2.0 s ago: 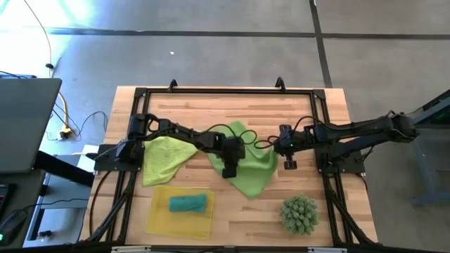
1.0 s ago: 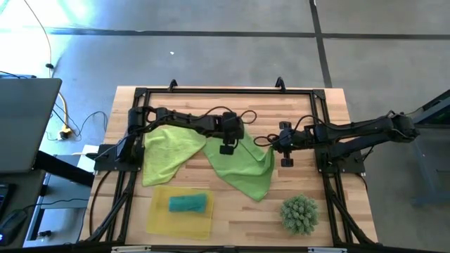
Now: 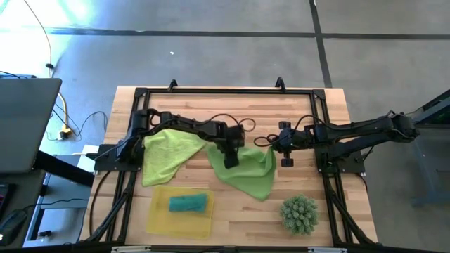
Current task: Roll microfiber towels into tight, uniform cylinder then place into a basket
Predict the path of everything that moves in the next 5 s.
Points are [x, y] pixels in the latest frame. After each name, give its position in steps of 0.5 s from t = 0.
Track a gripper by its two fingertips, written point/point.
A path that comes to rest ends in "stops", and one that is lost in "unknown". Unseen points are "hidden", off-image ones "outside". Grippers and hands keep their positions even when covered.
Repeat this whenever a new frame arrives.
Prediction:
green microfiber towel: [245, 166] [251, 172] [252, 174] [253, 174] [255, 175] [255, 176] [255, 176] [255, 176] [255, 175] [252, 162] [247, 141]
robot's left gripper: [233, 156]/[234, 160] [256, 149]/[258, 154] [231, 159]/[230, 163] [233, 173]/[232, 178] [235, 155]/[233, 160] [231, 154]/[229, 159] [236, 155]/[234, 159] [235, 152]/[234, 157] [231, 153]/[231, 153] [228, 139]/[228, 139] [219, 112]/[219, 112]
robot's right gripper: [271, 146]/[271, 146] [271, 146]/[271, 146] [272, 145]/[272, 145] [271, 145]/[271, 145] [271, 145]/[271, 145] [271, 145]/[271, 145] [271, 145]/[271, 145] [271, 146]/[271, 146] [271, 145]/[271, 145] [273, 123]/[273, 123] [272, 107]/[272, 107]

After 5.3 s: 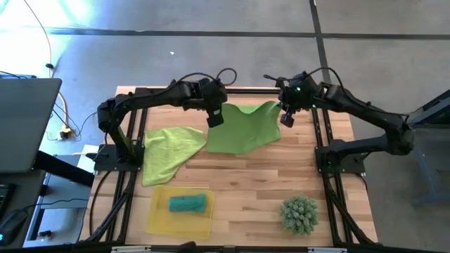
green microfiber towel: [244, 128] [246, 105] [247, 82] [248, 119] [248, 140] [250, 143] [251, 139] stops
robot's left gripper: [217, 104]/[217, 104] [218, 82]/[218, 82] [214, 81]/[214, 81] [224, 135]/[224, 135] [223, 159]/[223, 159] [215, 141]/[215, 141] [212, 129]/[212, 129] [214, 131]/[214, 131] [214, 125]/[214, 125] stops
robot's right gripper: [277, 106]/[277, 106] [278, 84]/[278, 84] [280, 84]/[280, 84] [283, 142]/[283, 142] [284, 161]/[284, 161] [280, 151]/[280, 151] [281, 138]/[281, 138] [281, 136]/[281, 136] [282, 131]/[282, 131] stops

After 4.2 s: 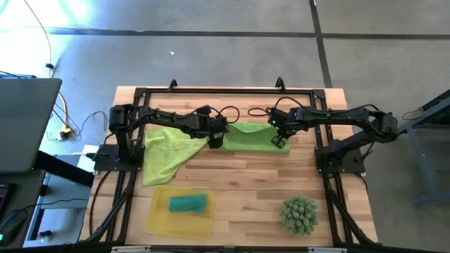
robot's left gripper: [215, 124]/[215, 125] [214, 122]/[214, 122] [214, 121]/[214, 121] [214, 121]/[214, 121] [218, 121]/[218, 121] [217, 121]/[217, 122] [216, 120]/[218, 126] [214, 135]/[215, 139] [201, 145]/[201, 149] [219, 141]/[219, 145] [215, 145]/[215, 148]
robot's right gripper: [281, 132]/[281, 132] [282, 130]/[282, 130] [282, 129]/[282, 129] [281, 127]/[282, 126] [281, 132]/[284, 128] [278, 139]/[281, 135] [282, 142]/[285, 138] [283, 138]/[286, 134] [282, 134]/[285, 130] [280, 137]/[283, 133] [280, 149]/[283, 146]

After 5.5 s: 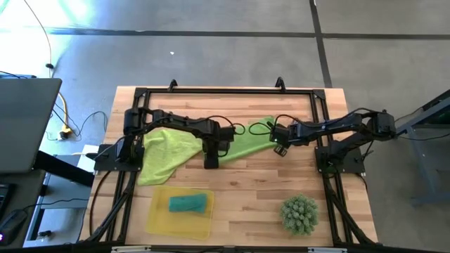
green microfiber towel: [242, 141] [241, 142] [241, 142] [249, 147] [249, 147] [247, 145] stops
robot's left gripper: [212, 158]/[213, 161] [219, 158]/[219, 161] [209, 156]/[210, 159] [226, 172]/[226, 175] [222, 165]/[221, 168] [217, 169]/[217, 172] [228, 175]/[227, 179] [238, 171]/[237, 174] [240, 178]/[239, 182] [229, 179]/[228, 182] [231, 177]/[230, 180]
robot's right gripper: [282, 138]/[285, 134] [275, 138]/[278, 134] [277, 140]/[280, 136] [273, 134]/[276, 130] [258, 153]/[261, 148] [258, 151]/[261, 147] [260, 148]/[261, 143] [259, 164]/[259, 159] [257, 166]/[258, 161] [257, 165]/[258, 159] [259, 168]/[259, 163]

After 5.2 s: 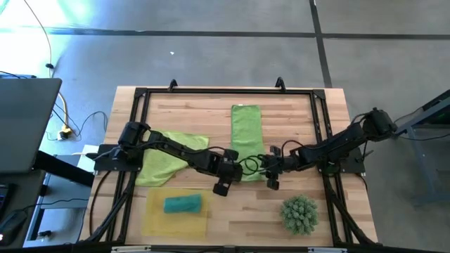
green microfiber towel: [247, 143] [247, 143] [250, 145] [250, 145] [250, 145] [250, 146] [252, 148] [251, 156] [248, 159] [248, 156] [250, 154]
robot's left gripper: [236, 172]/[235, 175] [240, 166]/[239, 169] [241, 164]/[241, 168] [240, 170]/[240, 173] [240, 170]/[239, 174] [240, 170]/[240, 174] [240, 170]/[240, 173] [237, 186]/[237, 189] [236, 184]/[236, 187] [231, 183]/[230, 186] [237, 177]/[233, 184]
robot's right gripper: [259, 173]/[260, 167] [260, 181]/[260, 176] [264, 199]/[263, 194] [262, 184]/[262, 179] [264, 183]/[264, 179] [262, 185]/[261, 181] [261, 197]/[260, 193] [266, 181]/[266, 177] [259, 167]/[260, 164] [261, 155]/[263, 152] [272, 162]/[272, 159]

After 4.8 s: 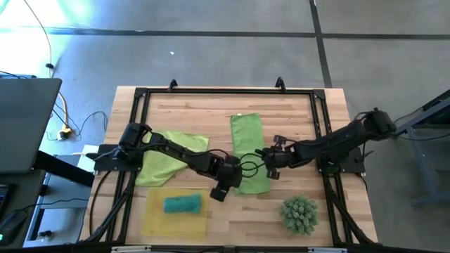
robot's left gripper: [234, 180]/[232, 185] [236, 180]/[230, 186] [242, 186]/[236, 191] [241, 191]/[236, 196] [239, 195]/[237, 197] [237, 194]/[237, 194] [234, 188]/[234, 188] [236, 188]/[236, 188] [244, 191]/[244, 191] [257, 190]/[257, 190] [258, 184]/[258, 184]
robot's right gripper: [265, 158]/[266, 154] [279, 180]/[278, 173] [274, 187]/[271, 180] [268, 190]/[265, 183] [267, 192]/[266, 189] [268, 190]/[268, 190] [267, 182]/[267, 182] [268, 175]/[268, 175] [275, 172]/[275, 172] [274, 170]/[274, 170] [273, 167]/[273, 167]

